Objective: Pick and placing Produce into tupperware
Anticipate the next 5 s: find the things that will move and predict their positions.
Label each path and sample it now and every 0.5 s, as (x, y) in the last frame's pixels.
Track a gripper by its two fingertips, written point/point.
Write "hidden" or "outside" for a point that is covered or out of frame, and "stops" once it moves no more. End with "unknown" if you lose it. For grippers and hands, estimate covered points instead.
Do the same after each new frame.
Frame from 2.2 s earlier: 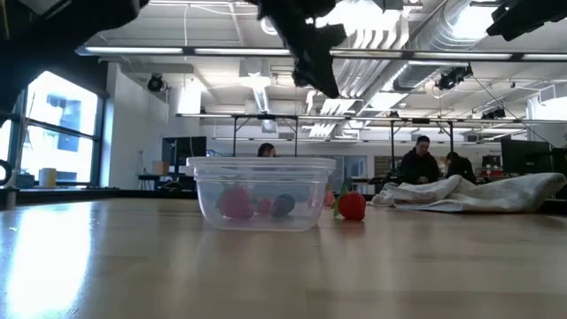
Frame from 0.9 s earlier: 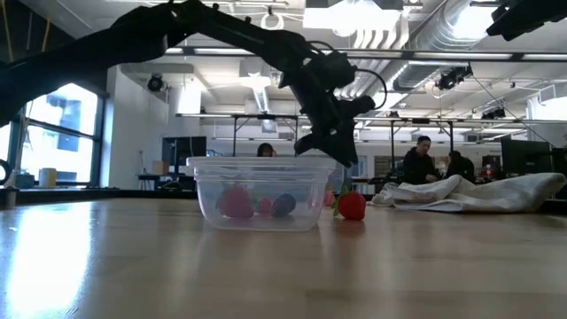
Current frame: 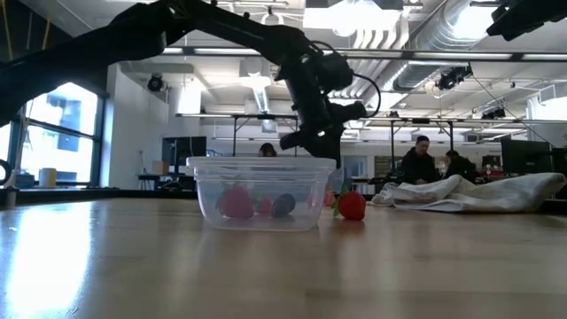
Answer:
robot's left gripper: (333, 170)/(338, 168) (327, 176)/(332, 175) (325, 176)/(330, 175) (323, 177)/(327, 176) (324, 177)/(329, 175) (359, 138)/(361, 135) (308, 135)/(309, 133) (321, 135)/(323, 133) (322, 166)/(324, 164) (317, 170)/(320, 168) (317, 184)/(317, 182)

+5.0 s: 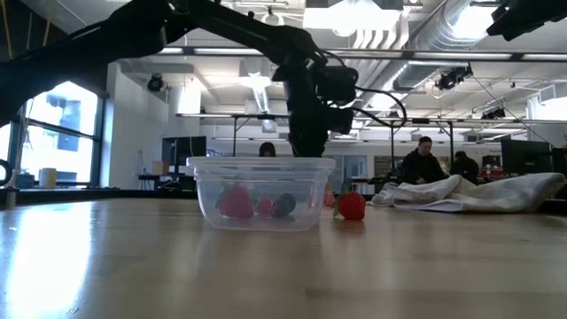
robot's left gripper: (317, 184)/(317, 182) (317, 186)/(318, 184) (312, 186)/(324, 184) (313, 186)/(331, 182) (299, 186)/(317, 186) (307, 186)/(326, 186) (315, 202)/(335, 201) (313, 196)/(333, 195) (305, 193)/(324, 194) (301, 202)/(320, 204) (304, 201)/(322, 202)

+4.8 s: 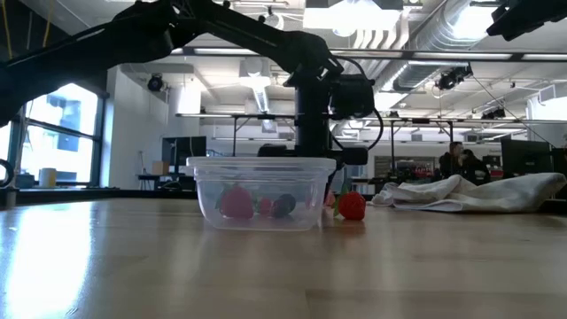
small red strawberry: (314, 202) (314, 202) (314, 202) (314, 202) (314, 202) (329, 173) (343, 117) (325, 84) (309, 85) (300, 127) (290, 172)
robot's left gripper: (303, 200)/(321, 202) (304, 201)/(322, 202) (303, 202)/(322, 203) (303, 205)/(317, 206) (308, 205)/(319, 205) (324, 193)/(335, 193) (341, 125)/(350, 122) (329, 84)/(334, 76) (320, 87)/(316, 80) (306, 131)/(297, 127) (281, 194)/(271, 193)

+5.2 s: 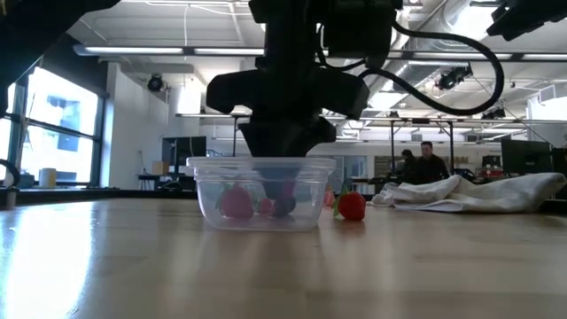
small red strawberry: (284, 189) (286, 190) (297, 190) (305, 190) (308, 189) (319, 190) (323, 196) (311, 206) stops
large red strawberry: (236, 203) (236, 203) (236, 203) (236, 203) (238, 203) (249, 203) stops
dark blueberry: (281, 207) (281, 207) (281, 207) (281, 207) (283, 207) (294, 207) (294, 208) (285, 208) (276, 208) stops
robot's left gripper: (283, 197)/(274, 197) (287, 197)/(277, 196) (299, 197)/(289, 197) (309, 197)/(300, 197) (310, 197)/(301, 197) (328, 195)/(318, 196) (318, 196)/(310, 196) (315, 205)/(306, 205) (315, 210)/(304, 211) (314, 185)/(303, 183) (297, 156)/(286, 153)

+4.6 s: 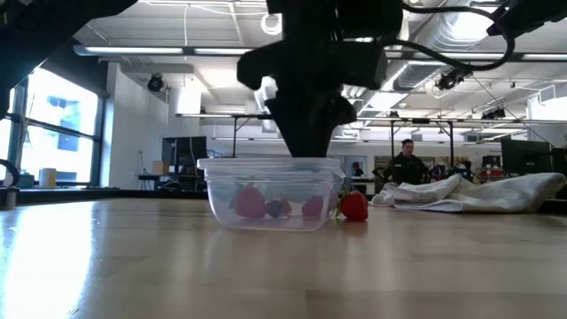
large red strawberry: (249, 203) (249, 203) (249, 203) (250, 203) (249, 203) (248, 203) (242, 204) stops
robot's left gripper: (315, 174)/(304, 171) (292, 156)/(283, 153) (288, 158)/(278, 156) (303, 171)/(295, 170) (316, 170)/(312, 167) (299, 173)/(291, 170) (278, 170)/(268, 165) (276, 169)/(266, 163) (296, 107)/(288, 100) outside outside

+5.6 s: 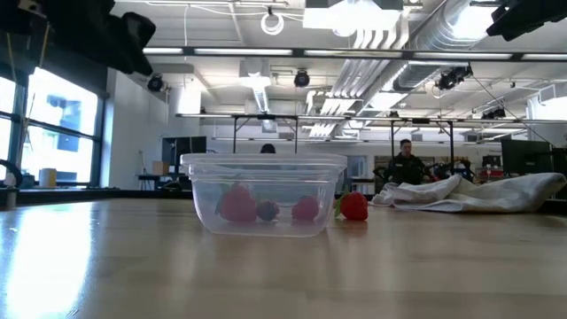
robot's left gripper: (152, 71)/(138, 69) (143, 73)/(125, 70) stops
robot's right gripper: (490, 33)/(490, 33) (490, 33)/(490, 33) (490, 33)/(490, 33) (490, 33)/(490, 33) outside outside outside (333, 53)/(336, 55) (327, 161)/(331, 162) (324, 184)/(336, 185) (313, 183)/(327, 184)

